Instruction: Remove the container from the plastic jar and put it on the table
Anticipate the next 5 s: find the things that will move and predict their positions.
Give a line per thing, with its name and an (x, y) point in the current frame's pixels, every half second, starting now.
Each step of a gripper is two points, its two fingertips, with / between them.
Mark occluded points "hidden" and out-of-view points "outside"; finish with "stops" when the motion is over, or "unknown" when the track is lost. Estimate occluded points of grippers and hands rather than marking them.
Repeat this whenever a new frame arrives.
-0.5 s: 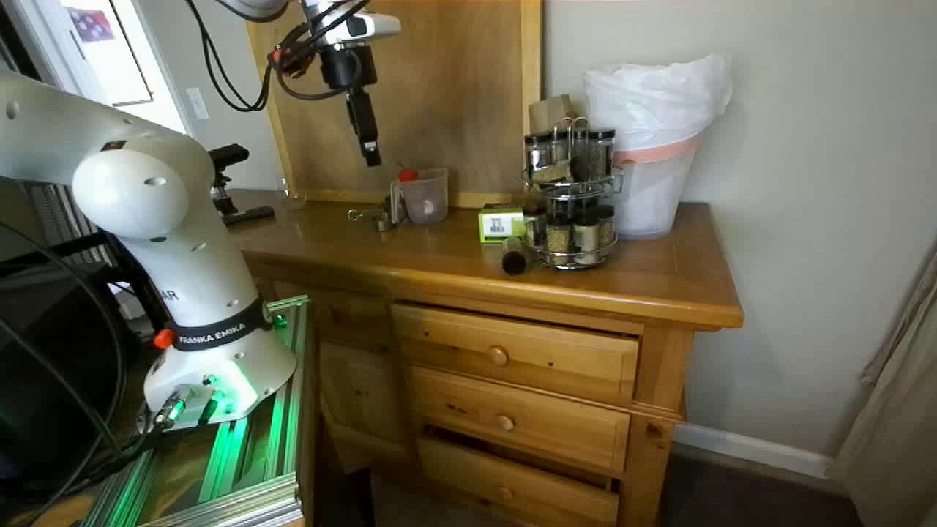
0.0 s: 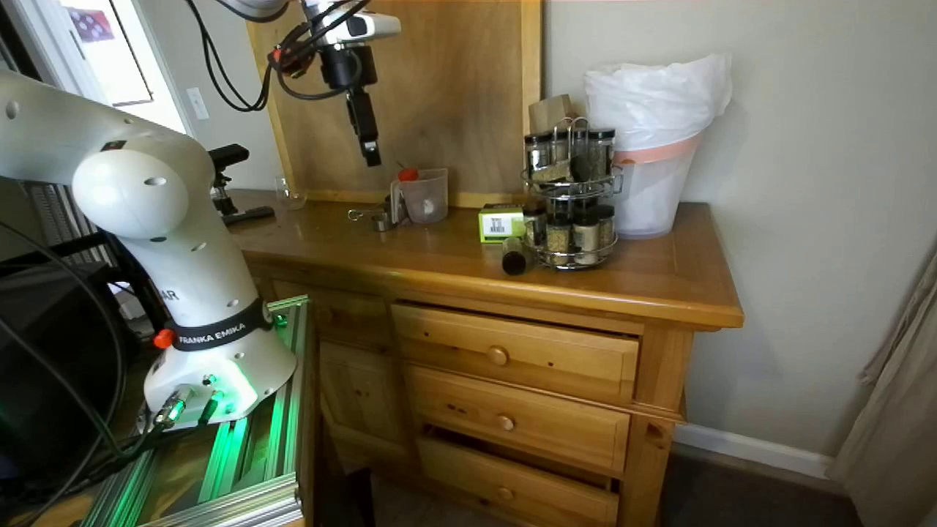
gripper: (376, 164)/(371, 157) (376, 162)/(362, 158) (397, 138)/(373, 138) (399, 138)/(375, 137) (397, 152)/(372, 151) (404, 160)/(380, 158) (408, 164)/(385, 163) (413, 169)/(390, 169) (417, 174)/(396, 173) stops

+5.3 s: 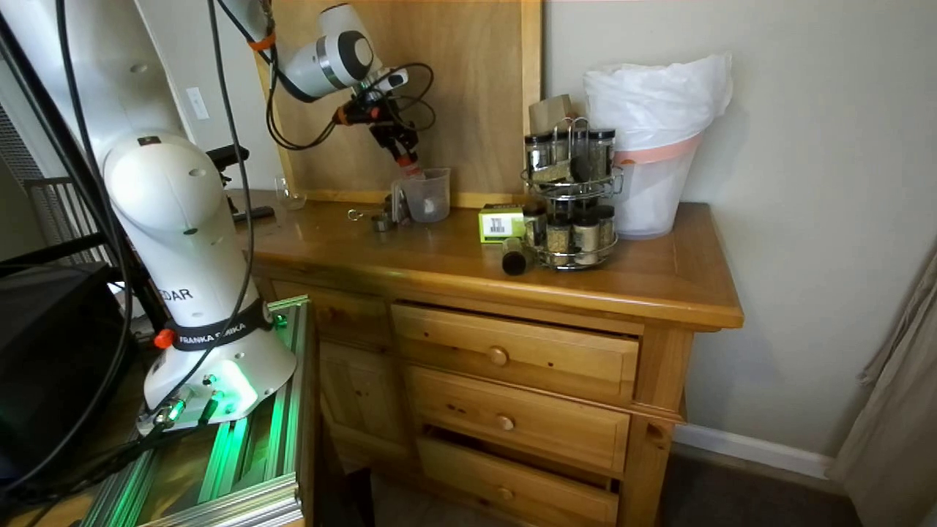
red-capped spice container: (416, 179) (408, 152) (408, 152) (413, 121) (420, 110) (431, 128) (432, 142) (428, 156) (428, 163) (431, 171) (433, 189)
gripper: (414, 161)/(400, 161) (407, 134)/(393, 134) (407, 135)/(394, 135) (411, 100)/(397, 101) (415, 84)/(405, 89) (426, 103)/(417, 107) (427, 106)/(418, 111) (423, 135)/(412, 136) (428, 143)/(415, 141) (429, 149)/(417, 146) (435, 169)/(423, 164)

